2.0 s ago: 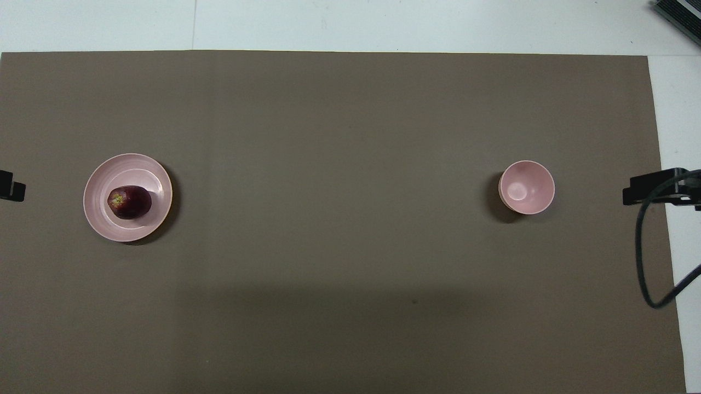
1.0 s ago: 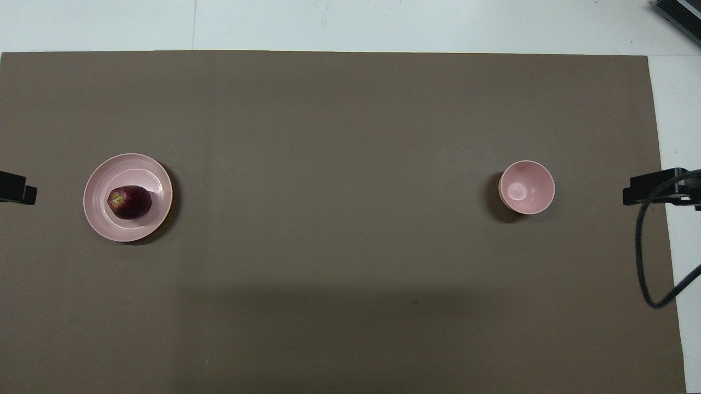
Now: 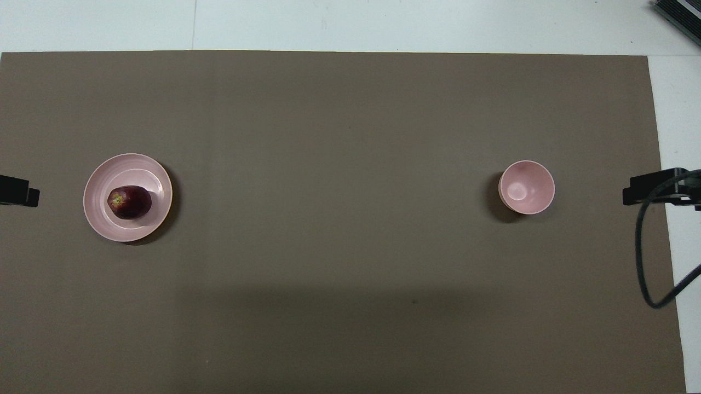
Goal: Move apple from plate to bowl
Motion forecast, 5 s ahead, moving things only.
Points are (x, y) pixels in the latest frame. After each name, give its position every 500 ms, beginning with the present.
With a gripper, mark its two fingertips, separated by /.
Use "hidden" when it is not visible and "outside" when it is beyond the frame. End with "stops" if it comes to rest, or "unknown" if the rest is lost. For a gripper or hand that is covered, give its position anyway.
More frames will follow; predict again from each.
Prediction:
robot's left gripper: (31, 198)/outside (32, 198)/outside (22, 198)/outside (23, 198)/outside (24, 204)/outside (39, 187)/outside (82, 187)/(28, 184) (114, 195)/(66, 192) (140, 199)/(97, 195) (145, 200)/(105, 197) (140, 195)/(113, 194)

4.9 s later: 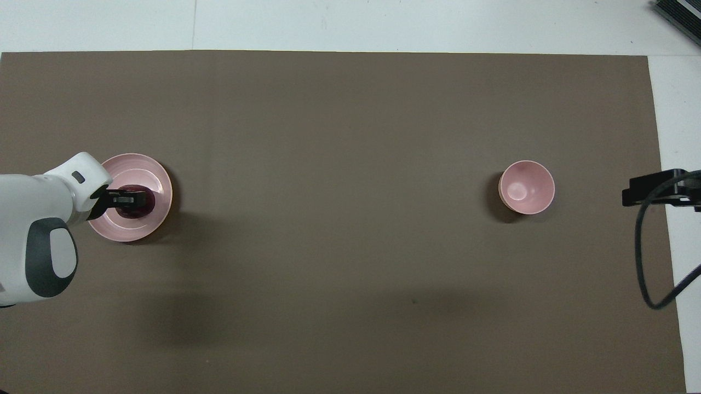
dark red apple: (135, 201) (138, 189) (173, 175) (250, 163) (314, 169) (338, 173) (349, 163) (355, 163) (393, 160) (472, 166) (529, 174)
robot's left gripper: (140, 195)/(113, 194) (132, 183)/(105, 182) (173, 165)/(150, 169) (243, 154)/(227, 163) (313, 158)/(297, 169) (334, 164)/(316, 174) (346, 151)/(327, 162) (350, 153)/(331, 164) (348, 137)/(320, 155) (307, 119)/(281, 138) (294, 143)/(258, 151)
robot's right gripper: (694, 204)/(627, 198) (653, 203)/(592, 198) (506, 197)/(457, 180) (405, 194)/(370, 161) (363, 184)/(344, 140) (363, 181)/(345, 137) (362, 181)/(345, 138) (362, 178)/(348, 144) (393, 176)/(379, 144) (484, 167)/(460, 146) (541, 167)/(513, 159)

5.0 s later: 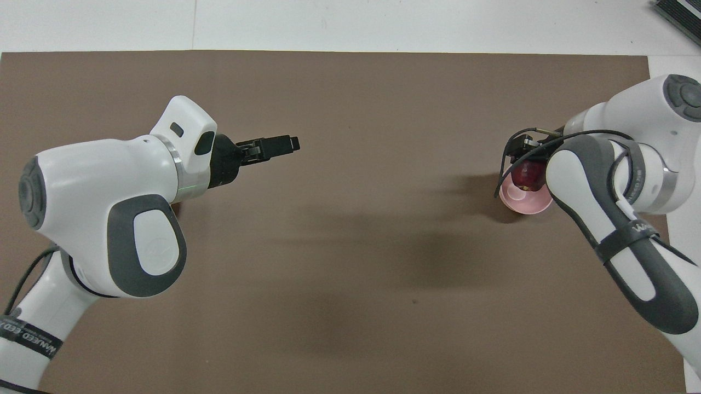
dark red apple: (529, 174) (526, 179) (523, 181) stops
robot's left gripper: (295, 142)/(259, 150) (277, 150)/(235, 152) (251, 154)/(207, 151) (202, 147)/(154, 143) (128, 152)/(70, 142) (65, 177)/outside (62, 182)/outside (56, 183)/outside (50, 183)/outside (45, 187)/outside (44, 186)/outside
robot's right gripper: (541, 167)/(514, 159) (538, 172)/(511, 165) (537, 173)/(510, 166) (535, 175)/(508, 168) (535, 178)/(508, 171) (540, 184)/(512, 177) (545, 185)/(509, 175) (571, 165)/(530, 156) (617, 175)/(563, 168) (666, 180)/(601, 173) outside/(648, 195)

